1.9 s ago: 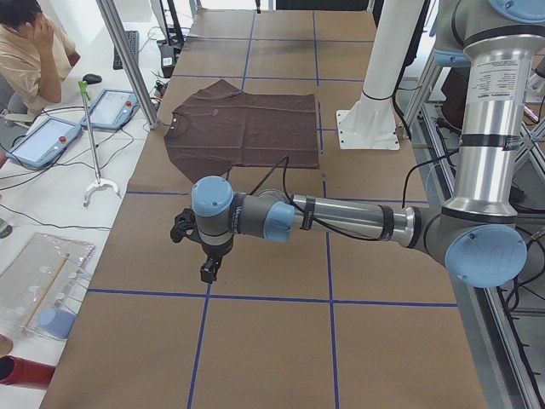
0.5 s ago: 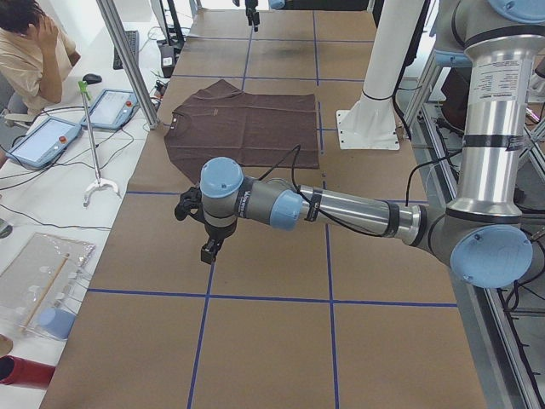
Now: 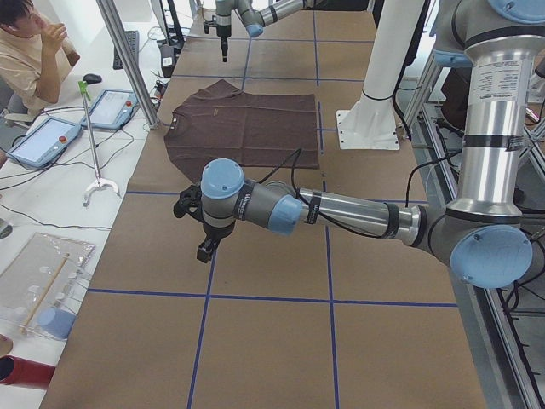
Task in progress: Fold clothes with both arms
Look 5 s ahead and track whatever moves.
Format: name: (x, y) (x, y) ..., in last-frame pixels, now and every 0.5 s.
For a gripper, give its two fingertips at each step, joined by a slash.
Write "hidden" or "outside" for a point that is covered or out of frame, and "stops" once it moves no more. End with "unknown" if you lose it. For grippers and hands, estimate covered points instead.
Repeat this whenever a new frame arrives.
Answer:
robot's right gripper: (223, 68)/(224, 60) (214, 81)/(219, 74) (214, 83)/(219, 77) (217, 84)/(221, 78) (219, 83)/(221, 80) (219, 83)/(221, 80) (219, 83)/(222, 79) (220, 84)/(223, 79) (221, 83)/(223, 81) (220, 82)/(220, 82) (216, 91)/(216, 91)

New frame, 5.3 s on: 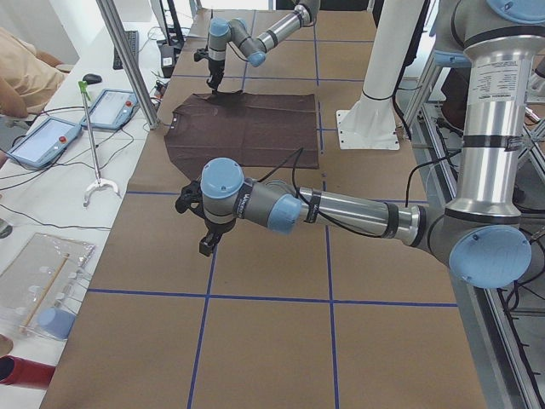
robot's left gripper: (210, 249)/(227, 224) (204, 222)/(219, 199) (196, 185)/(202, 164) (195, 185)/(199, 167) (198, 186)/(201, 174) (199, 188)/(202, 178) stops
robot's right gripper: (214, 100)/(214, 100) (209, 103)/(215, 97) (219, 88)/(227, 82) (236, 69)/(242, 65) (245, 63)/(251, 59) stops

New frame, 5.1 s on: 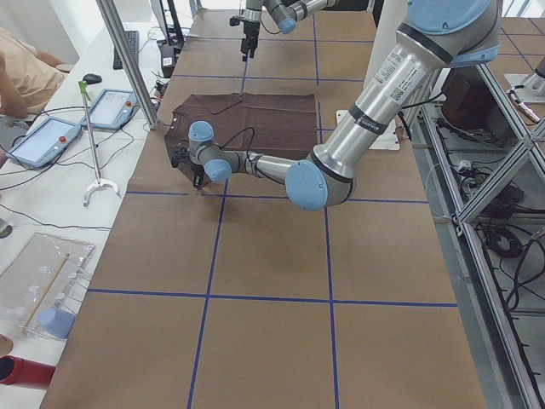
robot's left gripper: (199, 188)/(200, 180) (200, 184)/(200, 184) (199, 184)/(199, 183) (197, 189)/(199, 179) (197, 190)/(199, 180) (198, 189)/(200, 180) (199, 189)/(200, 181) (199, 188)/(201, 181) (199, 171)/(199, 171) (212, 145)/(212, 145) (221, 140)/(221, 136)

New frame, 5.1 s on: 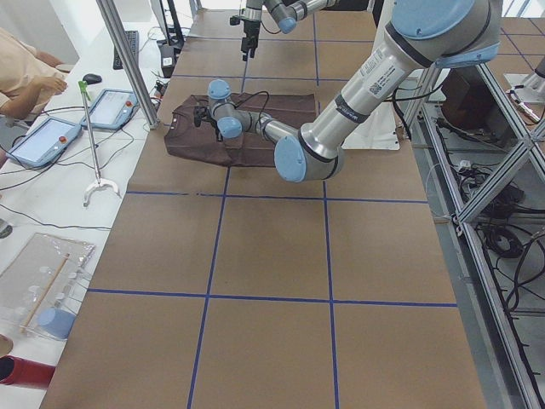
robot's left gripper: (222, 139)/(222, 134) (235, 131)/(234, 117) (250, 133)/(250, 118) (250, 134)/(249, 119) (249, 134)/(249, 119) (249, 136)/(249, 121) (249, 137)/(249, 122) (249, 137)/(249, 122) (264, 138)/(261, 123) (303, 154)/(297, 139) (317, 164)/(311, 150)
robot's right gripper: (245, 62)/(252, 59) (254, 66)/(262, 64) (289, 85)/(297, 81) (307, 91)/(315, 86) (309, 97)/(316, 91) (309, 98)/(315, 92) (309, 98)/(314, 94) (311, 97)/(312, 96) (313, 93)/(313, 93) (314, 88)/(314, 88) (315, 87)/(315, 87)

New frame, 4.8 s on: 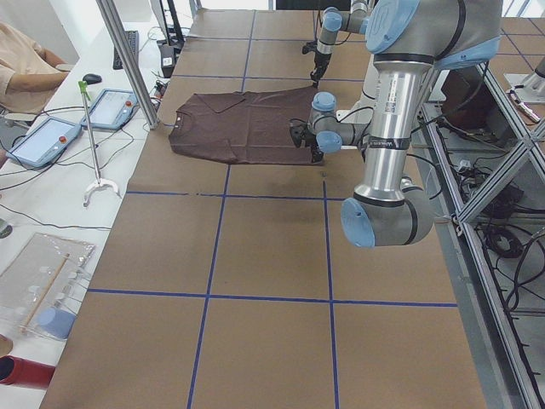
robot's left gripper: (312, 162)/(307, 147) (321, 165)/(315, 153) (323, 167)/(318, 156) (327, 167)/(322, 158) (325, 162)/(325, 162) (325, 157)/(325, 157) (325, 163)/(323, 159) stops

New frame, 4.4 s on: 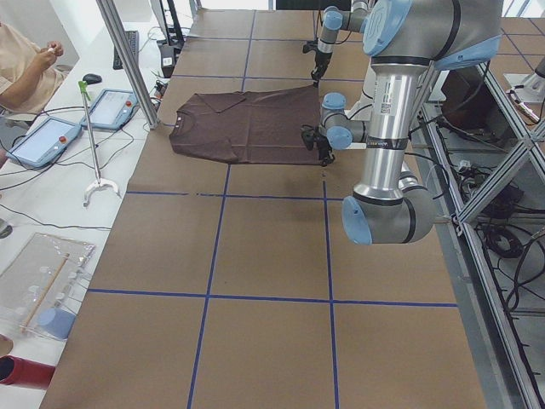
dark brown T-shirt: (249, 127) (249, 127) (249, 126) (251, 124) (256, 124) (261, 126) (250, 128) (241, 129) (238, 129) (235, 129) (233, 130)
robot's left gripper: (323, 166)/(320, 159) (323, 166)/(320, 160) (321, 163)/(321, 162) (323, 148)/(323, 148) (340, 133)/(340, 132) (320, 132)/(319, 132) (268, 139)/(268, 139) (221, 147)/(221, 146) (200, 151)/(200, 151) (199, 155)/(198, 153) (199, 156)/(199, 149)
robot's right gripper: (315, 86)/(315, 86) (315, 86)/(316, 86) (315, 86)/(316, 86) (318, 85)/(318, 85) (329, 75)/(329, 75) (310, 70)/(310, 70) (269, 76)/(269, 76) (235, 79)/(235, 79) (221, 85)/(221, 85) (217, 88)/(217, 88) (229, 90)/(233, 87)

